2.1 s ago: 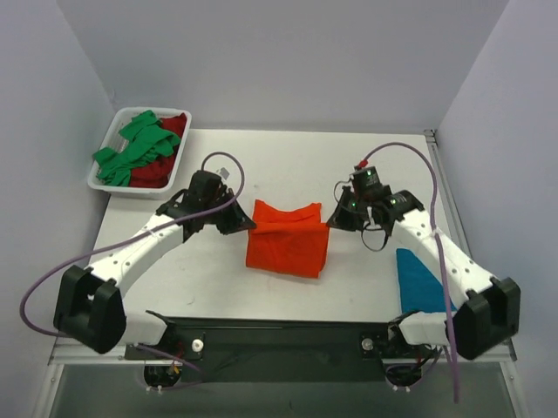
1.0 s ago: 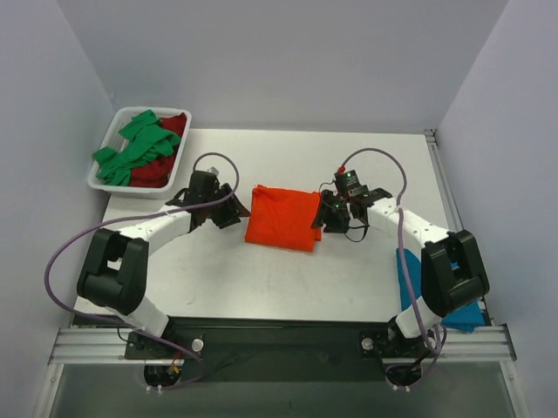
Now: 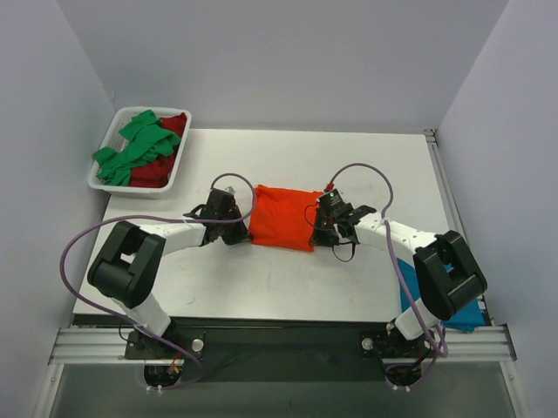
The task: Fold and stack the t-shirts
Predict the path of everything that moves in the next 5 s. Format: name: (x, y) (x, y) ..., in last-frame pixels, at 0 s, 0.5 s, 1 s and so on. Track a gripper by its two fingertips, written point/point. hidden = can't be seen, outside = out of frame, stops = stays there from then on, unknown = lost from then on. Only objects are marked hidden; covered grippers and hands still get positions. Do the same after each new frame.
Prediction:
orange t-shirt: (285, 219) (285, 219) (285, 229) (282, 239) (282, 240) stops
robot's left gripper: (252, 238)/(252, 238) (252, 242)/(252, 242) (253, 253)/(253, 253) (241, 265)/(249, 263) (259, 220)/(261, 219) (251, 208)/(252, 208) (251, 196)/(254, 195) (258, 242)/(259, 242) (257, 247)/(257, 247) (258, 247)/(258, 247) (271, 219)/(271, 219)
robot's right gripper: (310, 242)/(313, 243) (320, 234)/(323, 235) (321, 246)/(324, 246) (318, 245)/(333, 247) (281, 242)/(295, 242) (278, 251)/(291, 252) (294, 224)/(310, 228) (306, 209)/(319, 212) (312, 213)/(314, 214) (316, 210)/(320, 211) (314, 208)/(334, 215)

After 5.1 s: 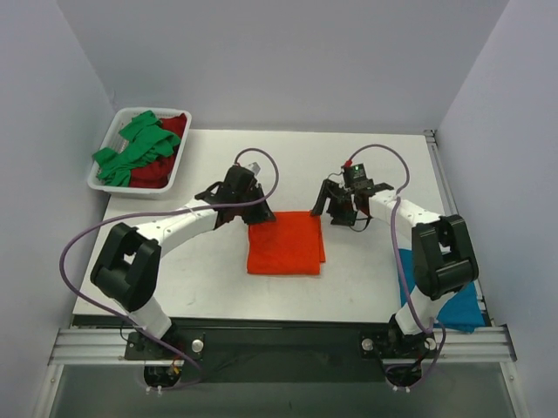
orange t-shirt: (286, 242) (286, 242) (286, 242) (289, 242) (335, 236) (390, 238) (422, 247) (428, 251) (431, 274) stops
robot's left gripper: (274, 218)/(274, 218) (274, 232)/(274, 232) (275, 234)/(275, 234) (277, 227)/(277, 227) (273, 203)/(273, 203) (269, 203)/(269, 203) (270, 206)/(270, 206) (270, 207)/(270, 207) (276, 215)/(276, 215) (274, 216)/(275, 216) (234, 233)/(237, 232)
robot's right gripper: (311, 214)/(331, 221) (302, 228)/(322, 233) (300, 234)/(317, 238) (309, 238)/(313, 239) (353, 235)/(357, 237) (414, 230)/(417, 233) (450, 240)/(453, 244) (455, 244)/(458, 249) (450, 246)/(470, 278) (414, 237)/(442, 262) (320, 235)/(356, 238)

